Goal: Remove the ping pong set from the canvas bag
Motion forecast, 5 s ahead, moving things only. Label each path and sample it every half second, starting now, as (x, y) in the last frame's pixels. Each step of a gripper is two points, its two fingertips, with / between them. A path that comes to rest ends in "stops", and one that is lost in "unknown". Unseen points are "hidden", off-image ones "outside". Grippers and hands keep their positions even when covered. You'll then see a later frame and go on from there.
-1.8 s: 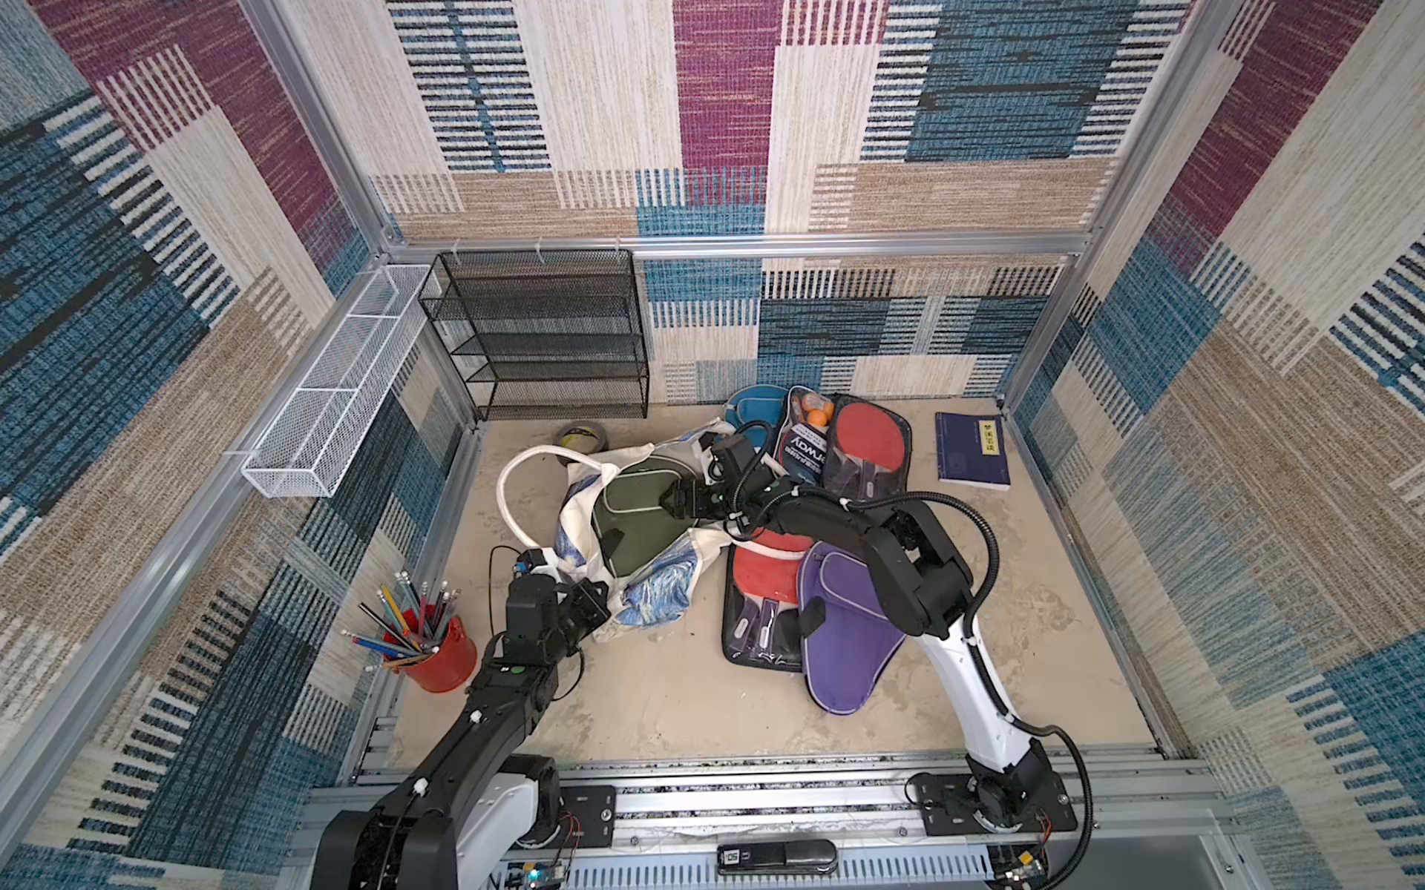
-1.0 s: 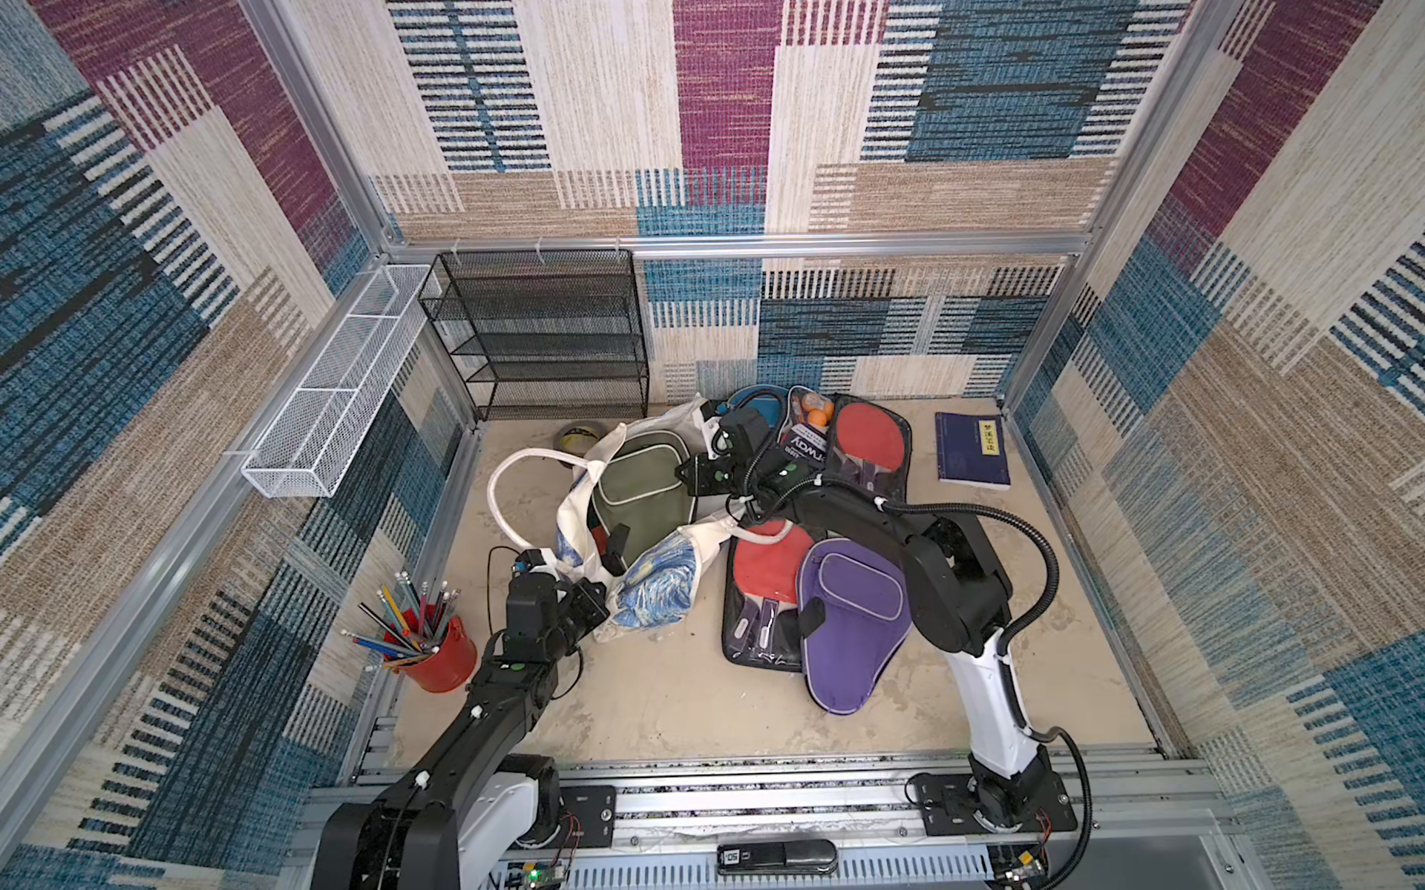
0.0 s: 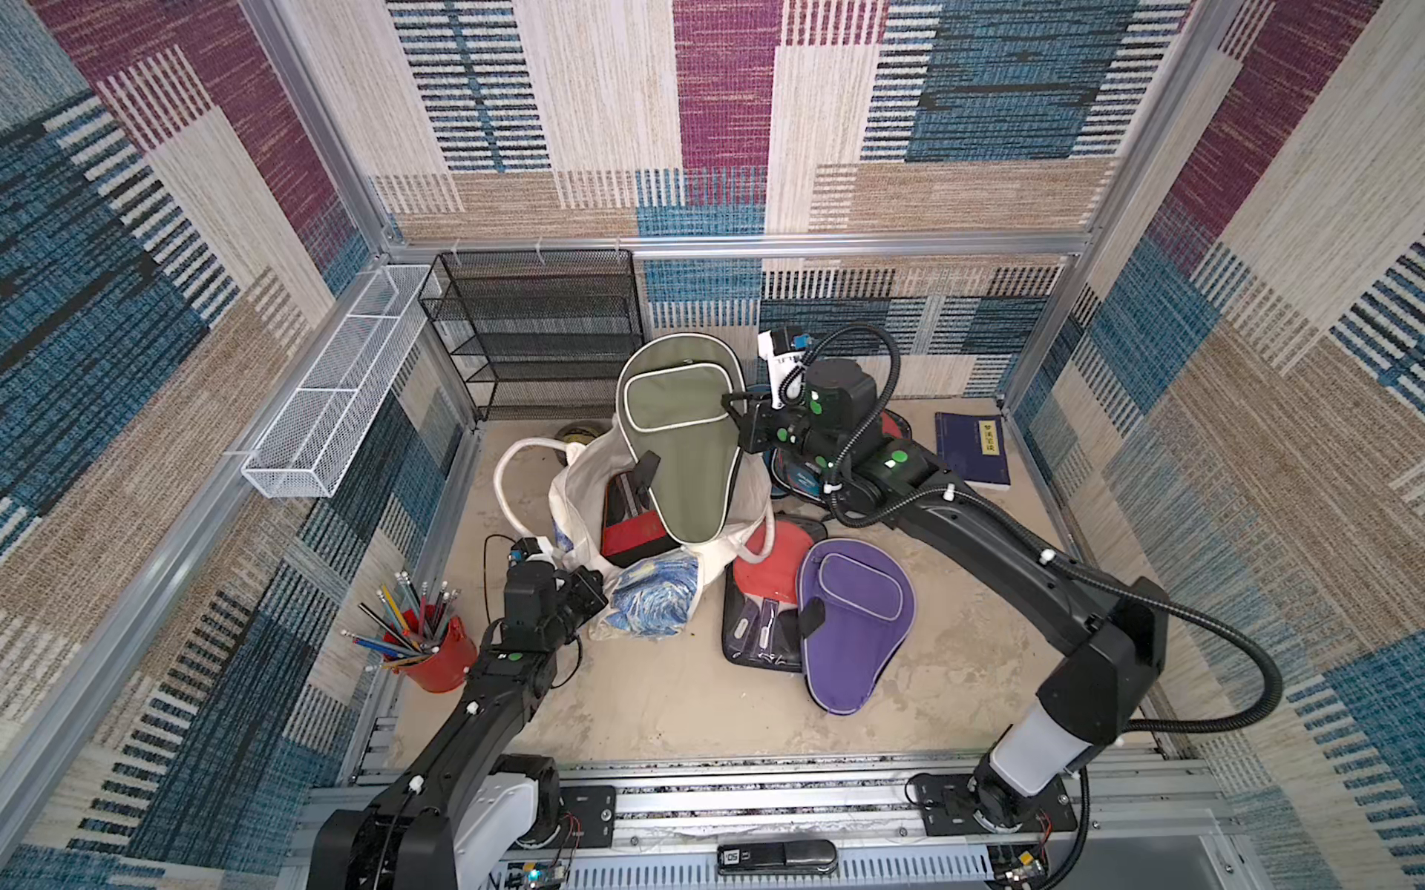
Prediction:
olive green paddle case: (681, 432) (786, 429) (906, 496) (908, 583) (893, 610) (891, 603) stops
robot's left gripper: (600, 575)/(600, 575) (591, 568)/(591, 568) (583, 564)/(583, 564) (570, 566)/(571, 565) (570, 566)/(571, 565) (570, 566)/(571, 566) (571, 566)/(571, 565) (570, 563)/(571, 562) (582, 567)/(583, 566) (591, 587)/(592, 587) (591, 596)/(592, 595)
robot's right gripper: (723, 400)/(727, 399) (836, 402)/(841, 403) (954, 475)/(958, 477) (954, 558)/(958, 561) (934, 599)/(937, 602) (932, 596)/(935, 599) (930, 586)/(946, 602) (933, 556)/(970, 588) (870, 484)/(913, 494) (689, 509)/(728, 489) (670, 558)/(671, 558)

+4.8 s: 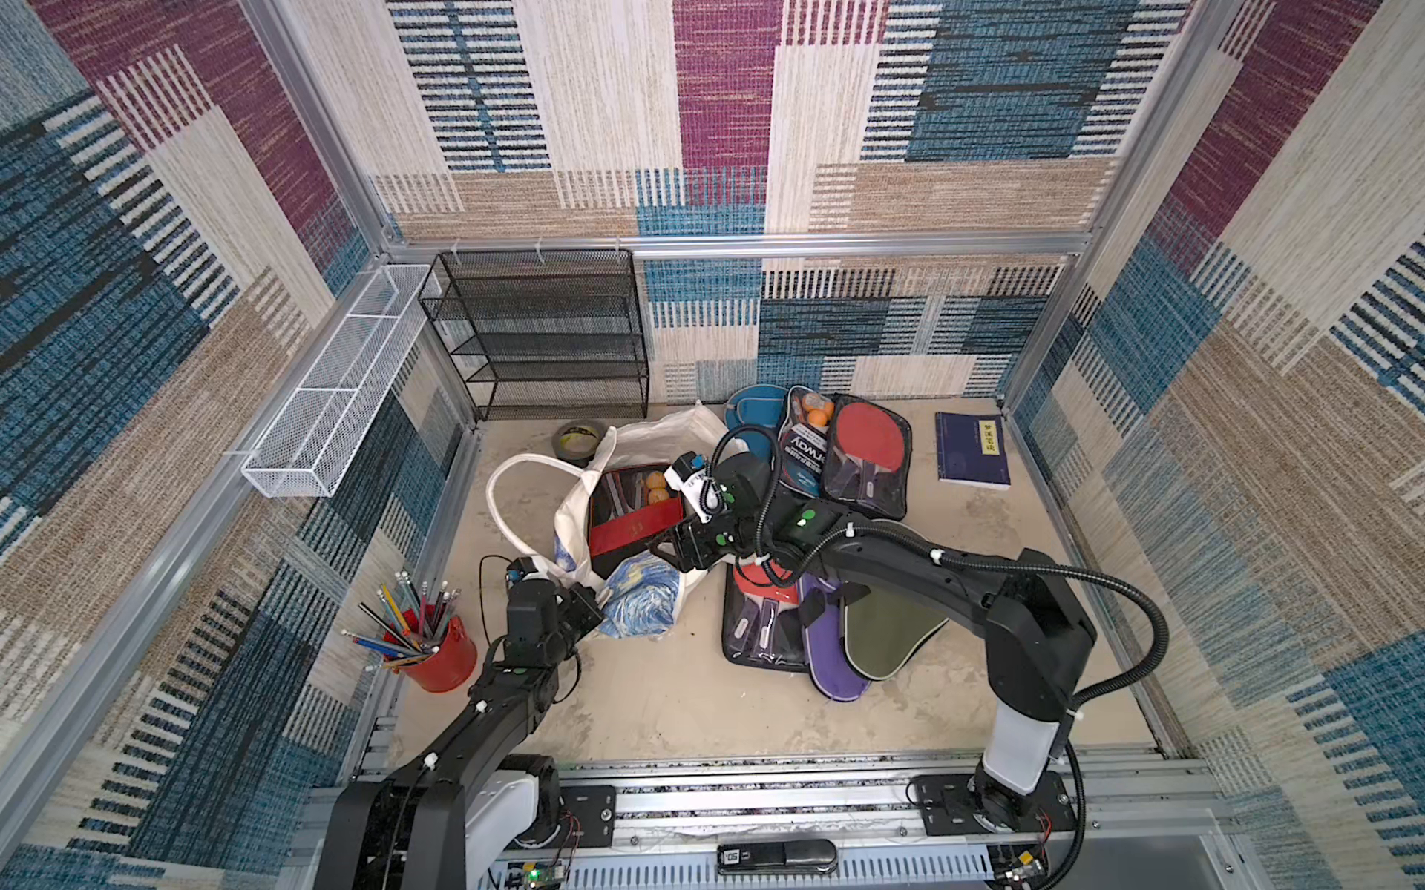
red and black ping pong set: (635, 518) (632, 519) (629, 520) (627, 521) (625, 521) (623, 521) (623, 521) (619, 521) (617, 516) (617, 506) (617, 495)
robot's right gripper: (652, 547)/(680, 530) (677, 580)/(679, 578) (673, 570)/(676, 568) (665, 540)/(683, 532) (642, 518)/(664, 509) (653, 512)/(690, 502) (641, 509)/(676, 502) (630, 514)/(666, 507) (647, 509)/(650, 509) (639, 490)/(641, 490) (638, 479)/(640, 478)

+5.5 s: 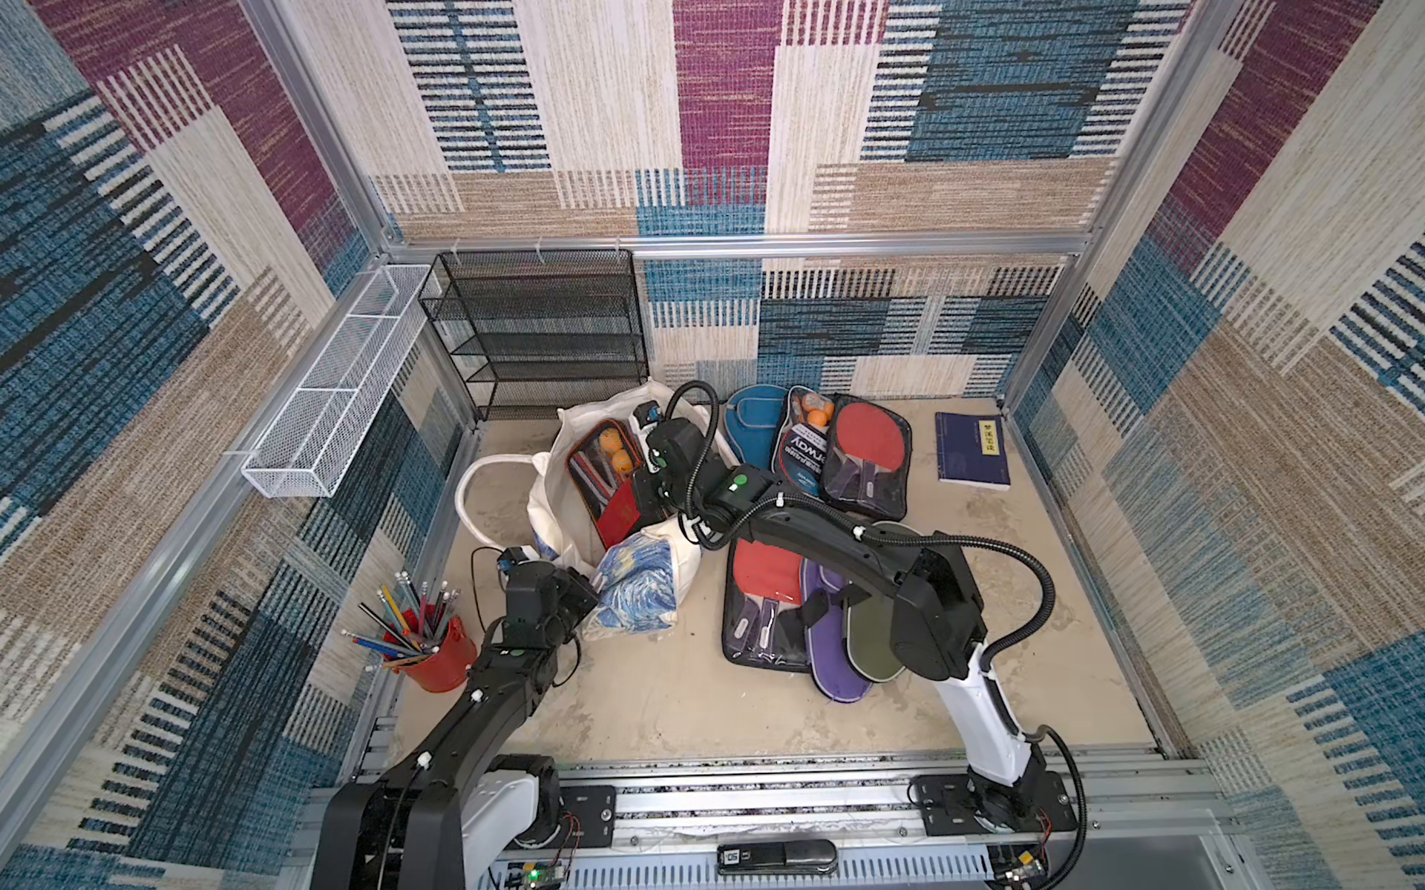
red and black ping pong set: (617, 485) (618, 462) (620, 439) (641, 419) (690, 403) (738, 388) (839, 448) (936, 522) (955, 572) (942, 585) (944, 593)
cream canvas bag with blue print: (623, 510) (617, 510) (610, 511) (605, 509) (603, 501) (602, 493) (603, 488) stops
robot's left gripper: (585, 580)/(586, 580) (584, 564)/(584, 564) (584, 560)/(585, 560) (581, 559)/(581, 559) (577, 559)/(577, 559) stops
robot's right gripper: (636, 470)/(638, 469) (641, 441)/(643, 440) (643, 420)/(646, 419) (641, 379)/(644, 378) (670, 346)/(673, 344) (750, 342)/(753, 341) (910, 407)/(913, 407) (975, 494)/(977, 495) (994, 536)/(996, 537) (985, 552)/(986, 553) (996, 569)/(997, 571)

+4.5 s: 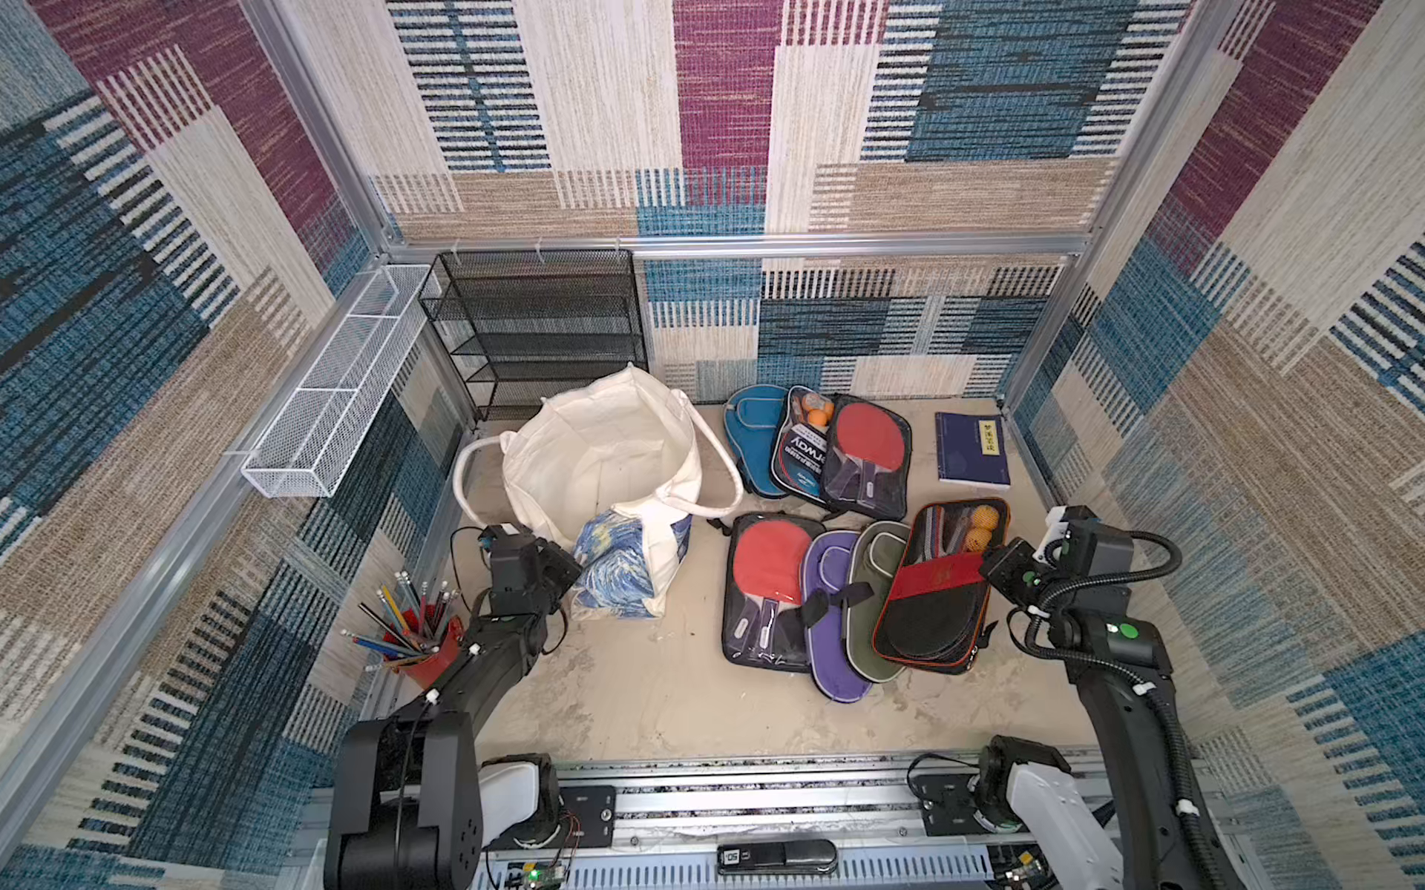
robot's left gripper: (566, 556)/(567, 556) (566, 557)/(566, 557) (566, 558)/(566, 557) (564, 557)/(565, 556) (563, 558)/(563, 558) (563, 557)/(563, 557) (570, 542)/(570, 542) (571, 530)/(571, 530) (569, 514)/(570, 514) (569, 489)/(569, 488) (564, 469)/(564, 469)
robot's right gripper: (985, 552)/(986, 553) (996, 569)/(997, 571) (996, 588)/(998, 590) (989, 603)/(995, 610) (981, 587)/(1007, 623) (984, 544)/(1017, 586) (893, 457)/(933, 476) (748, 439)/(790, 441) (710, 445)/(735, 445) (716, 439)/(718, 438) (710, 417)/(711, 417)

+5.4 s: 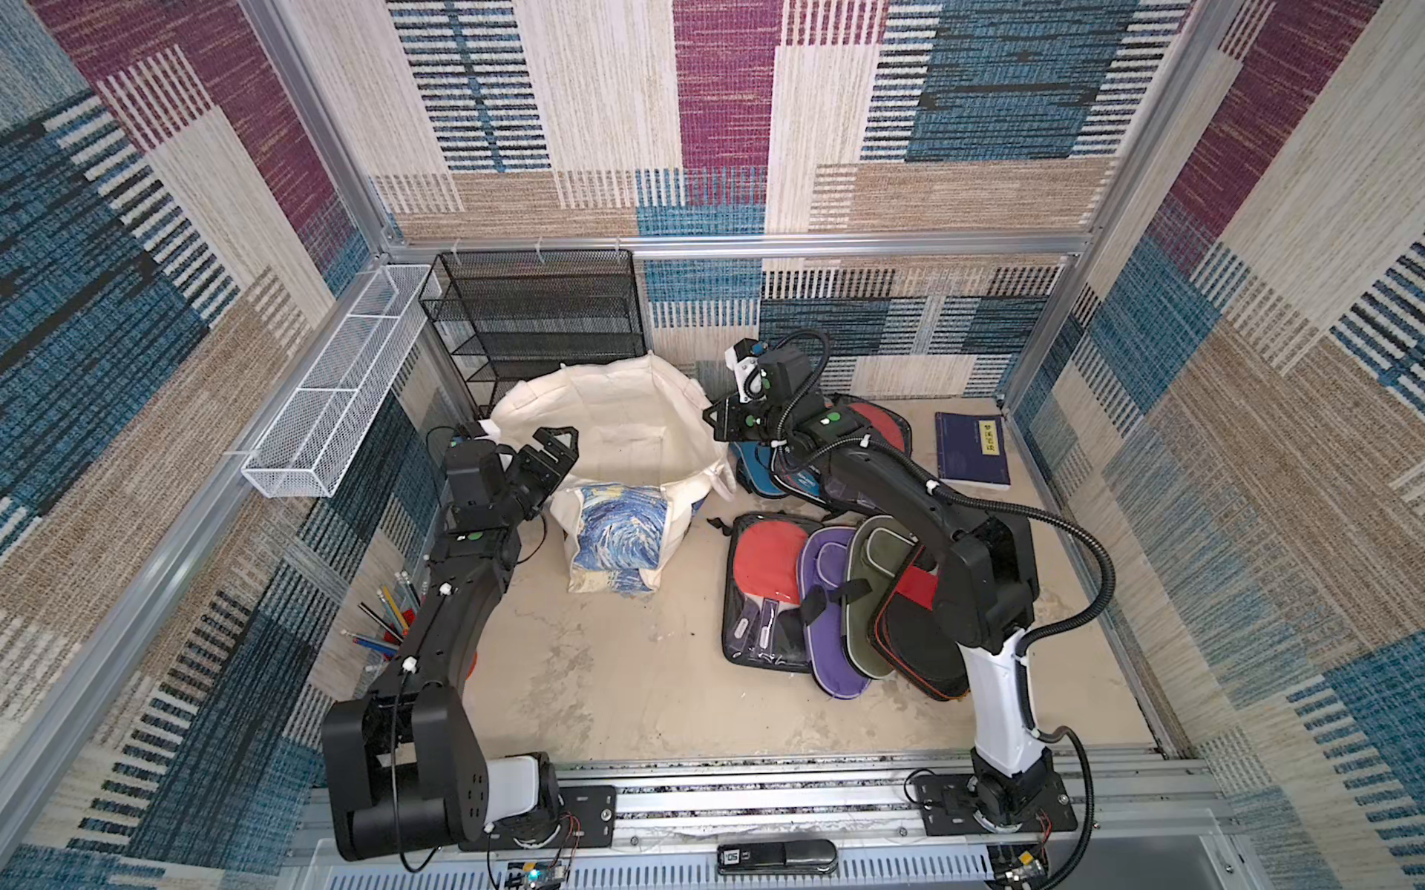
robot's left gripper: (550, 469)/(576, 431) (520, 466)/(556, 428) (525, 539)/(574, 509) (556, 578)/(612, 557) (549, 602)/(605, 582) (542, 569)/(597, 552) (527, 549)/(580, 530) (518, 541)/(571, 522) (516, 543)/(569, 529) (518, 544)/(571, 531) (530, 543)/(584, 535)
robot's right gripper: (704, 415)/(705, 415) (701, 411)/(702, 411) (679, 389)/(719, 389) (728, 388)/(777, 383) (845, 458)/(896, 461) (905, 494)/(959, 507) (928, 504)/(981, 524) (952, 508)/(1007, 531) (950, 507)/(1006, 528) (945, 511)/(1003, 527) (922, 513)/(980, 518)

